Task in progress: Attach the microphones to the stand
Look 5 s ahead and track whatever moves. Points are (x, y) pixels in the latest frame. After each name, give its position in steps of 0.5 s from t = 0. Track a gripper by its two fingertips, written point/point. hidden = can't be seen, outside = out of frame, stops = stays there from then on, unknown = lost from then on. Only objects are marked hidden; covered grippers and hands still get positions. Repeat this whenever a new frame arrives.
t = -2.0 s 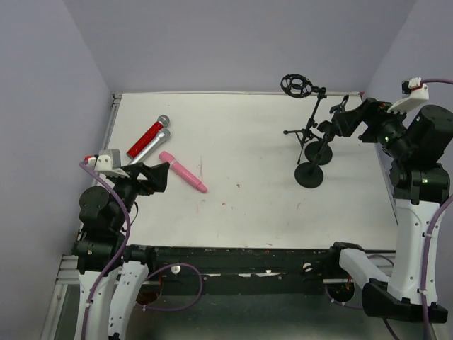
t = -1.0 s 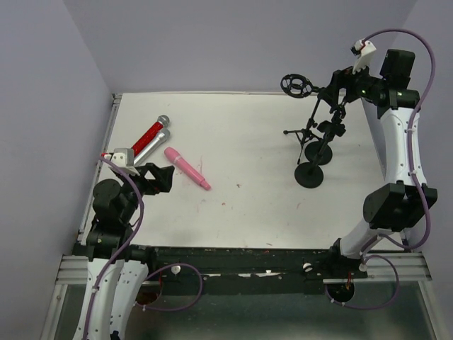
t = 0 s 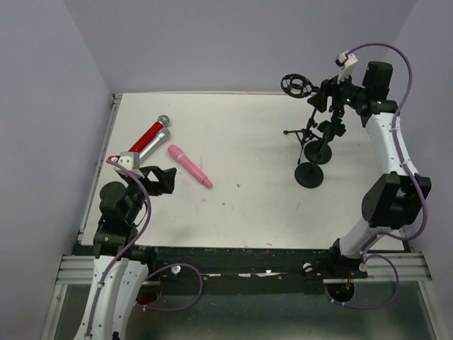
pink microphone: (190, 166) (188, 168) (185, 170) (184, 171) (184, 171) (187, 169) (189, 168) (189, 167) (188, 168) (186, 171) (184, 177)
black tripod stand with ring mount: (306, 116) (306, 116) (296, 115) (250, 123) (234, 142) stops
robot's left gripper: (152, 166)/(175, 168) (152, 166)/(175, 168) (152, 166)/(175, 167) (153, 166)/(176, 167) (153, 166)/(176, 167) (163, 175)/(181, 170) (164, 174)/(180, 160) (171, 160)/(188, 150) (175, 164)/(190, 157) (178, 170)/(188, 165) (183, 183)/(193, 177)
robot's right gripper: (308, 100)/(323, 92) (306, 97)/(315, 92) (299, 93)/(307, 88) (246, 105)/(251, 97) (236, 126)/(240, 117) (244, 147)/(253, 125) (265, 159)/(272, 134) (274, 165)/(282, 142) (276, 166)/(284, 143) (279, 165)/(287, 142) (279, 167)/(288, 143)

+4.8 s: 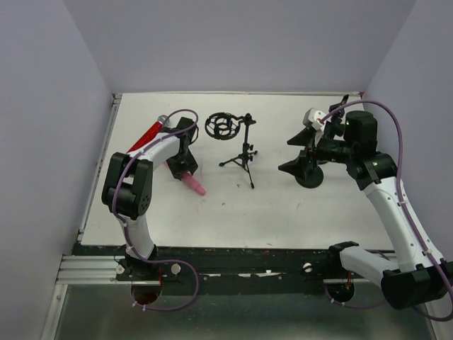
pink microphone: (184, 176) (183, 178) (181, 162) (196, 137) (239, 120) (280, 116) (283, 120) (275, 101) (243, 81) (226, 88) (224, 106)
robot's left gripper: (180, 179)/(191, 174) (188, 189)/(192, 186) (185, 180)/(192, 177) (189, 163)/(195, 168) (248, 137)/(253, 144) (275, 141)/(280, 148) (277, 144)/(282, 151) (246, 142)/(263, 161) (181, 165)/(203, 175) (177, 173)/(199, 180) (178, 175)/(201, 182)
robot's right gripper: (279, 166)/(287, 142) (279, 168)/(287, 144) (282, 173)/(287, 148) (279, 154)/(280, 132) (280, 126)/(276, 105) (282, 123)/(276, 102) (279, 116)/(273, 106) (273, 103)/(267, 93) (228, 70)/(228, 59) (218, 79)/(223, 69) (214, 104)/(218, 93)

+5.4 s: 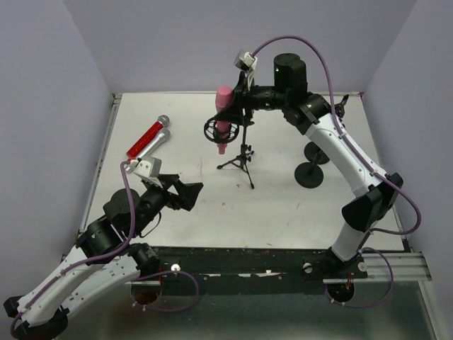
pink microphone: (223, 119) (222, 130) (222, 132) (222, 132) (211, 114) (202, 85) (200, 76) stops
black tripod stand with ring mount: (233, 147) (233, 147) (233, 147) (233, 147) (226, 131) (218, 107) (215, 99) stops
robot's left gripper: (179, 175)/(201, 183) (183, 178)/(205, 187) (179, 183)/(200, 193) (177, 188)/(199, 201) (177, 188)/(199, 201) (177, 188)/(199, 201) (177, 188)/(199, 200) (176, 188)/(198, 200) (176, 180)/(199, 194) (176, 172)/(198, 185) (171, 169)/(193, 179)
robot's right gripper: (214, 118)/(218, 107) (222, 122)/(229, 98) (261, 139)/(263, 113) (244, 150)/(243, 129) (233, 132)/(233, 131) (218, 87)/(219, 86) (215, 93)/(218, 89) (221, 97)/(231, 84) (252, 133)/(255, 106) (292, 168)/(298, 138) (336, 132)/(362, 119)

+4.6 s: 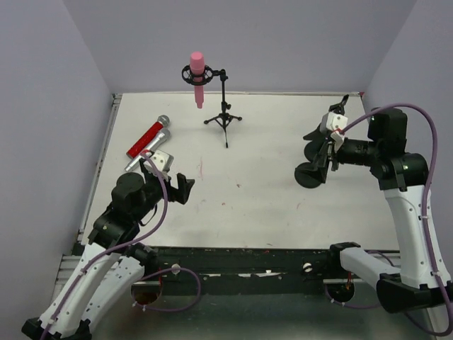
black round-base stand with clip: (315, 158) (315, 158) (315, 158) (315, 158) (315, 158) (315, 158) (315, 158) (317, 159) (301, 165) (255, 169) (249, 168)
robot's left gripper: (172, 169)/(195, 180) (170, 170)/(193, 180) (169, 169)/(192, 180) (171, 169)/(194, 181) (221, 176)/(233, 196) (294, 146)/(305, 167) (322, 132)/(335, 150) (329, 138)/(337, 149) (326, 147)/(327, 149) (264, 153)/(265, 154) (250, 150)/(260, 161)
robot's right gripper: (296, 167)/(304, 138) (344, 123)/(370, 116) (331, 150)/(352, 138) (319, 170)/(336, 156) (323, 163)/(338, 148) (351, 161)/(368, 159) (352, 158)/(369, 155) (354, 157)/(370, 155) (355, 157)/(370, 155) (350, 160)/(364, 157) (341, 163)/(354, 157)

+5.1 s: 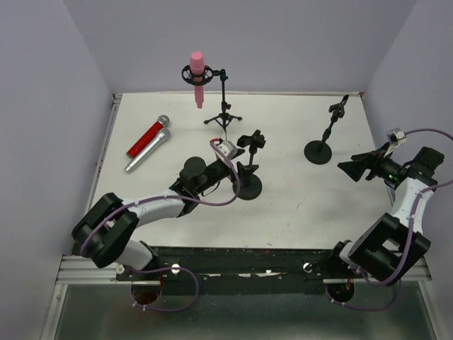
silver microphone: (149, 150) (149, 150) (149, 150) (149, 150) (149, 150) (149, 150) (149, 150) (149, 150) (149, 150) (151, 152) (161, 162)
red microphone: (149, 137) (149, 137) (149, 137) (149, 137) (149, 137) (149, 137) (149, 137) (147, 138) (144, 140) (142, 144) (143, 147)
robot's left gripper: (246, 150)/(259, 164) (192, 146)/(213, 156) (146, 134)/(167, 131) (131, 132)/(144, 133) (135, 137)/(147, 138) (138, 134)/(152, 136) (141, 134)/(148, 135) (136, 135)/(143, 137) (136, 143)/(141, 144) (133, 149)/(141, 150) (140, 162)/(148, 163)
robot's right gripper: (339, 163)/(352, 157) (315, 162)/(325, 151) (314, 164)/(324, 155) stops

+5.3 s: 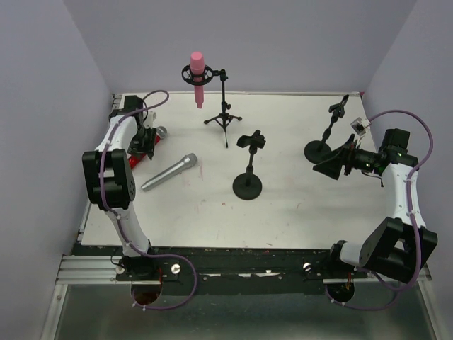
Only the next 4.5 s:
silver microphone: (170, 172) (178, 189) (182, 205) (184, 220) (186, 228) (193, 227) (202, 215) (204, 193) (200, 165) (204, 142)
robot's left gripper: (140, 158)/(151, 158) (161, 161)/(176, 162) (176, 189)/(182, 194) (187, 200)/(191, 205) (185, 212)/(186, 235) (198, 219)/(195, 236) (208, 215)/(207, 224) (212, 199)/(216, 209) (197, 171)/(204, 180) (207, 136)/(216, 145)
robot's right gripper: (314, 166)/(322, 157) (314, 166)/(322, 157) (314, 165)/(322, 156) (314, 164)/(323, 154) (315, 164)/(323, 154) (315, 164)/(323, 154) (314, 164)/(323, 154) (313, 173)/(322, 158) (301, 186)/(303, 163) (284, 166)/(281, 140)

